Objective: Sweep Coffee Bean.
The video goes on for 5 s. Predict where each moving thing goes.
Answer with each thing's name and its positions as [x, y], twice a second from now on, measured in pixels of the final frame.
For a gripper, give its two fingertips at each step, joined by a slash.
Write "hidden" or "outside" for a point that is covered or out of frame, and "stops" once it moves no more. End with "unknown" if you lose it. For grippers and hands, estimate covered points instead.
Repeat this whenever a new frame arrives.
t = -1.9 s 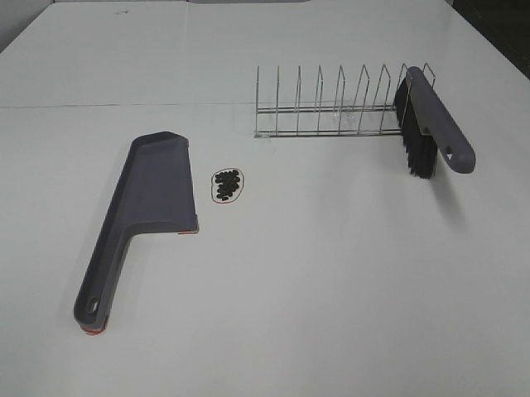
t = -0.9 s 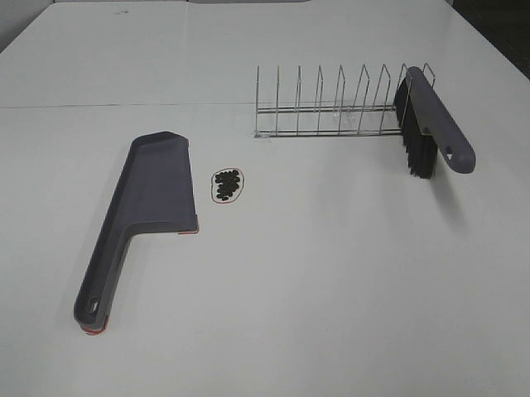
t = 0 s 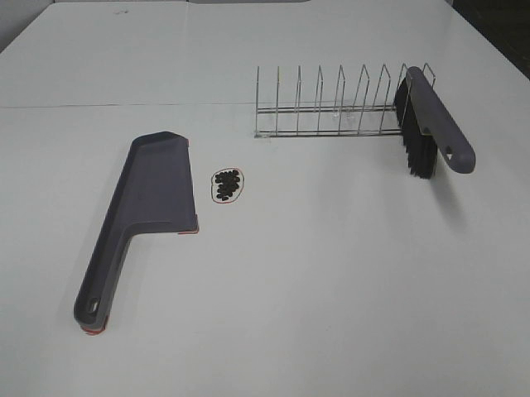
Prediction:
left gripper: outside outside outside outside outside outside outside outside [47, 207]/[103, 204] [70, 241]/[127, 242] [83, 250]/[138, 251]

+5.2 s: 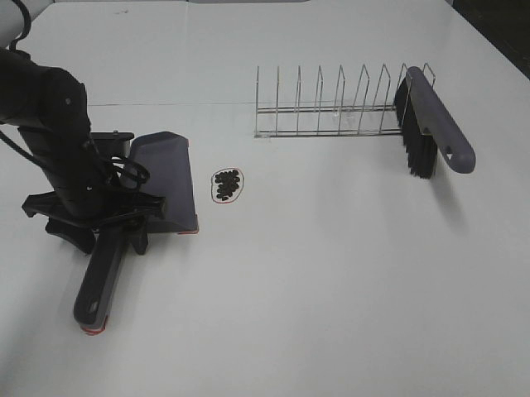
grey dustpan: [142, 212] [144, 213] [131, 190] [129, 178] stops
grey brush with black bristles: [431, 124] [431, 124] [431, 124] [431, 124] [431, 124] [431, 124] [431, 124] [431, 124] [435, 118] [452, 93] [470, 69]
left gripper: [89, 252]/[142, 253] [98, 251]/[129, 253] [83, 228]/[115, 232] [78, 218]/[112, 221] stops
right gripper: outside outside outside outside outside outside [434, 62]/[480, 63] [420, 84]/[457, 85] [413, 93]/[443, 94] [427, 71]/[457, 69] [441, 48]/[471, 43]

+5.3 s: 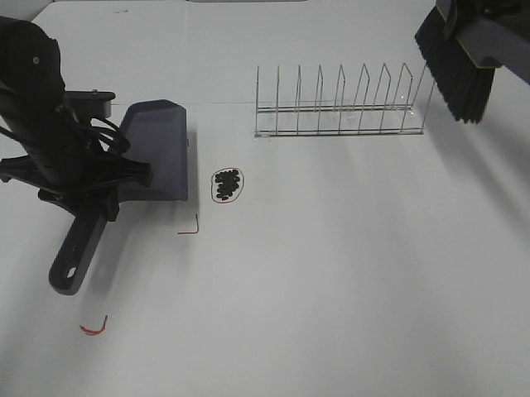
grey dustpan: [129, 179] [138, 194] [146, 209] [153, 222] stops
grey brush with black bristles: [479, 56] [451, 95] [422, 134] [385, 173] [314, 201] [250, 205] [229, 175] [280, 112] [401, 46] [434, 91] [467, 135]
dark coffee beans: [227, 184] [227, 184] [227, 184] [227, 184] [226, 184] hidden [157, 200] stops
left gripper: [78, 218]/[113, 221] [87, 233]/[121, 237] [96, 248]/[129, 252] [104, 261]/[135, 265] stops
right gripper: [448, 36]/[479, 30] [417, 77]/[446, 71] [386, 117]/[414, 111] [346, 155]/[371, 150] [267, 179]/[292, 174] [206, 179]/[232, 174] [185, 151]/[213, 146] [229, 92]/[253, 84] outside outside [436, 122]/[465, 115]

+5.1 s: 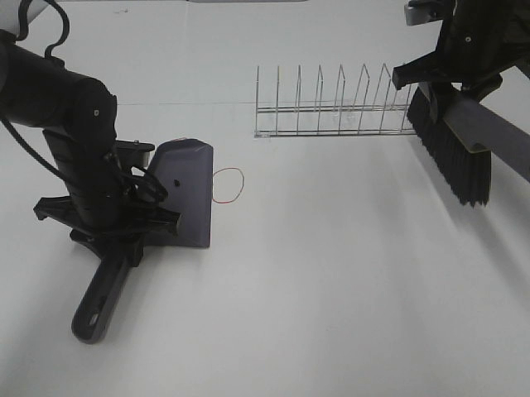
grey dustpan: [153, 222] [153, 222] [153, 222] [153, 222] [153, 222] [153, 222] [153, 222] [166, 209] [176, 206] [180, 210] [180, 210]
grey brush with black bristles: [471, 141] [461, 153] [460, 152] [455, 141] [445, 127] [435, 128] [428, 125] stops
dark coffee beans: [157, 200] [157, 200] [157, 200] [157, 200] [157, 200] [157, 200] [157, 200] [164, 199] [170, 204] [172, 210] [172, 210]
left gripper: [104, 261]/[135, 265] [104, 261]/[135, 265] [104, 261]/[135, 265] [104, 261]/[135, 265] [104, 261]/[135, 265] [104, 261]/[135, 265] [104, 261]/[135, 265] [118, 250]/[150, 253] [128, 242]/[167, 244] [117, 217]/[167, 219] [53, 139]/[114, 144]
right gripper: [436, 122]/[465, 115] [428, 132]/[455, 126] [430, 130]/[456, 125] [427, 116]/[453, 113] [418, 103]/[443, 99] [413, 101]/[438, 98] [406, 76]/[465, 68] [390, 51]/[455, 49] [381, 39]/[447, 39] [399, 44]/[471, 39] [459, 83]/[523, 76]

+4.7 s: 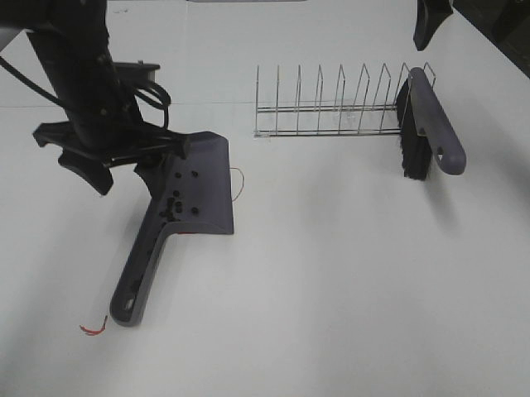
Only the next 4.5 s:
left gripper: [104, 194]/[157, 196] [40, 126]/[104, 131] outside outside outside outside outside outside outside outside
right gripper: [419, 50]/[496, 41] [469, 91]/[528, 84] outside outside outside outside outside outside outside outside

